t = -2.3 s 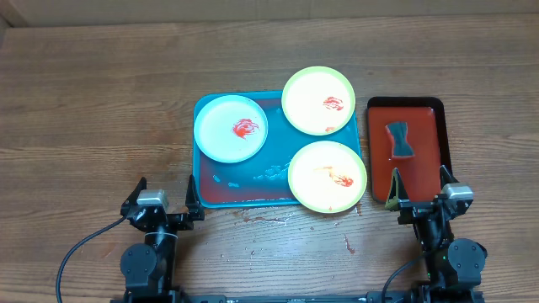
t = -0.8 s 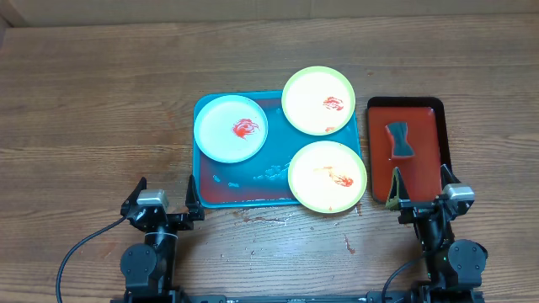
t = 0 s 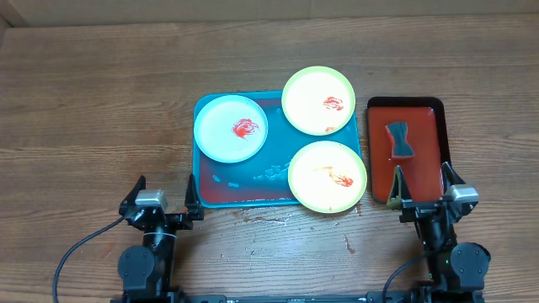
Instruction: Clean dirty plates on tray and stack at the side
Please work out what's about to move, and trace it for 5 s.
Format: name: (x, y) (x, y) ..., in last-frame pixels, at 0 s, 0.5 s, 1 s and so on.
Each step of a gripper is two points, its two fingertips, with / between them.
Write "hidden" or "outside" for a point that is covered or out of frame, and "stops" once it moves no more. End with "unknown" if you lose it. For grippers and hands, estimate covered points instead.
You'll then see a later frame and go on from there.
light blue plate: (231, 129) (231, 129) (231, 129) (231, 129) (231, 129) (231, 129) (231, 129) (231, 131) (234, 133) (238, 136) (242, 138)
robot's left gripper: (145, 177)/(189, 175) (119, 141)/(171, 137) (121, 105)/(172, 100) (156, 90)/(188, 98) (192, 109)/(205, 116) (197, 97)/(208, 104) (200, 103)/(210, 109) (205, 113)/(212, 117) (210, 133)/(210, 133) (209, 139)/(209, 139) (209, 138)/(210, 138)
robot's right gripper: (394, 170)/(442, 164) (412, 154)/(468, 146) (410, 135)/(462, 134) (396, 137)/(440, 138) (396, 137)/(439, 138) (396, 135)/(440, 137) (396, 135)/(440, 137) (396, 135)/(438, 137) (395, 134)/(434, 137) (407, 138)/(441, 141) (399, 141)/(419, 141)

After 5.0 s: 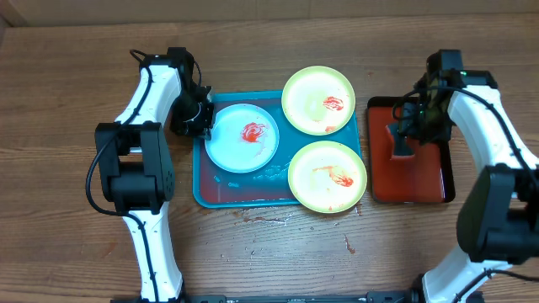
red sponge with dark scouring pad: (400, 140) (401, 140) (399, 143) (403, 135) (403, 152) (396, 151) (395, 152) (395, 150) (395, 141) (386, 123) (330, 109)
black tray of red liquid: (410, 150) (410, 150) (409, 151) (408, 154) (408, 154) (408, 154) (407, 155) (406, 159) (404, 167) stops
robot's right gripper: (399, 141)/(419, 141) (396, 148)/(402, 148) (397, 153)/(397, 153) (404, 140)/(404, 140) (404, 156)/(404, 156) (397, 156)/(397, 156) (396, 162)/(396, 162) (395, 164)/(395, 164) (400, 136)/(400, 136) (389, 129)/(389, 129) (336, 111)/(336, 111)

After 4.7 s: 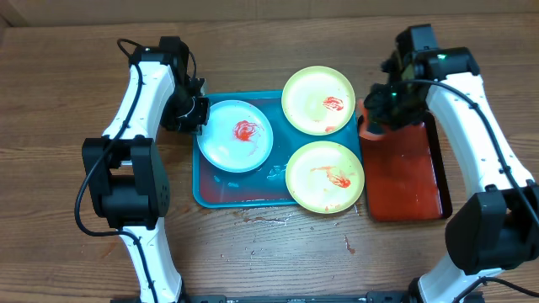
light blue plate: (235, 136) (237, 147) (241, 143) (242, 142) (244, 140) (247, 139) (243, 138) (245, 146) (252, 147) (254, 138) (254, 132)
red sponge with dark scouring pad: (371, 120) (303, 102) (253, 120) (250, 133) (252, 140) (264, 138) (259, 131) (242, 150) (255, 158) (265, 146) (271, 138)
robot's left gripper: (200, 133)/(200, 133) (203, 149)/(203, 149) (207, 144)/(207, 144) (210, 141)/(210, 141) (211, 141)/(211, 141) (213, 142)/(214, 142) (208, 143)/(208, 143) (211, 143)/(211, 143) (215, 144)/(215, 144) (216, 143)/(217, 143) (215, 139)/(222, 137)
robot's right gripper: (372, 125)/(372, 125) (303, 110)/(303, 110) (256, 124)/(256, 124) (251, 143)/(251, 143) (255, 142)/(255, 142) (281, 137)/(281, 137) (255, 131)/(255, 131) (237, 159)/(237, 159) (259, 164)/(259, 164) (271, 147)/(271, 147) (275, 136)/(275, 136)

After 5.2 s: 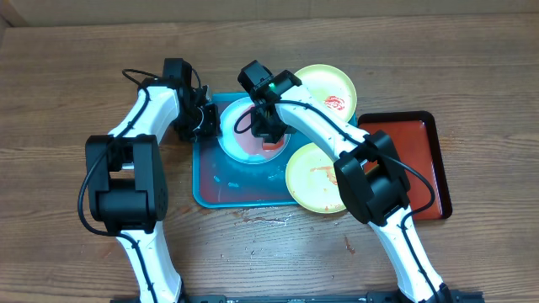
light blue plate: (253, 130) (251, 131) (243, 136) (242, 138) (241, 139) (240, 139) (238, 141) stops
red sponge with dark scouring pad: (272, 136) (271, 136) (269, 127) (240, 132) (247, 141) (253, 131) (237, 130) (244, 146) (251, 136) (253, 118) (260, 105)
robot's left gripper: (218, 136)/(220, 135) (217, 142)/(217, 142) (210, 146)/(210, 146) (207, 146)/(207, 146) stops
robot's right gripper: (275, 136)/(275, 136) (273, 138)/(273, 138) (270, 126)/(270, 126) (234, 134)/(234, 134) (247, 157)/(247, 157) (258, 120)/(258, 120) (237, 134)/(237, 134) (245, 161)/(245, 161) (270, 136)/(270, 136) (237, 138)/(237, 138) (255, 128)/(255, 128)

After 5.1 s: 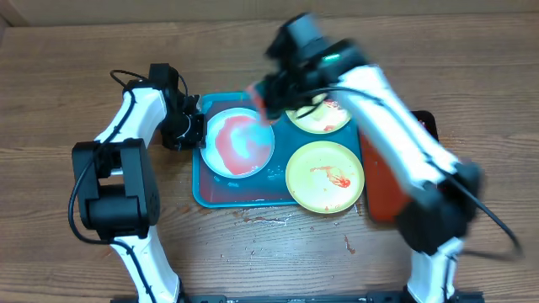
light blue plate: (237, 143) (230, 126) (223, 108) (217, 94) (217, 91) (216, 88) (229, 105) (230, 122) (177, 118) (129, 132) (141, 145)
red sponge with dark scouring pad: (262, 103) (313, 94) (365, 85) (406, 78) (406, 80) (407, 82) stops
robot's left gripper: (204, 146)/(204, 146) (185, 120)/(185, 120) (185, 110)/(185, 110) (193, 95)/(193, 95) (201, 86)/(201, 86) (200, 85)/(200, 85) (204, 88)/(204, 88) (213, 115)/(213, 115) (114, 132)/(115, 132) (105, 159)/(105, 159) (115, 176)/(120, 171)
robot's right gripper: (273, 108)/(273, 108) (381, 89)/(381, 89) (405, 87)/(406, 87) (408, 87)/(408, 87) (408, 90)/(408, 90) stops

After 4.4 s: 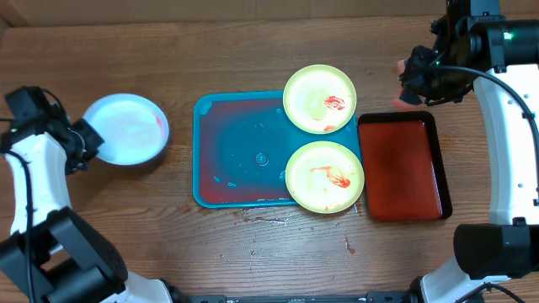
light blue plate: (125, 129) (138, 141) (143, 147) stops
yellow-green plate: (325, 178) (325, 178) (325, 178) (325, 178) (325, 178) (323, 177) (321, 176) (312, 171) (297, 163) (282, 155) (275, 152)
red sponge with dark scouring pad: (407, 85) (407, 85) (407, 85) (407, 84) (407, 84) (407, 85) (407, 86) (380, 96) (331, 115) (282, 134) (261, 148)
robot's left gripper: (96, 152)/(96, 152) (114, 172)/(117, 170) (101, 164)/(108, 158) (165, 123)/(173, 119) (277, 149)/(289, 148) (286, 168)/(297, 168) (292, 171)/(292, 171) (255, 163)/(256, 163) (236, 148)/(236, 148) stops
robot's right gripper: (409, 94)/(410, 94) (409, 94)/(410, 94) (409, 94)/(410, 94) (409, 93)/(410, 93) (409, 93)/(410, 93) (409, 95)/(410, 95) (409, 94)/(410, 94) (402, 89)/(402, 89) (311, 111)/(311, 111) (280, 138)/(281, 138) (261, 151)/(261, 151)

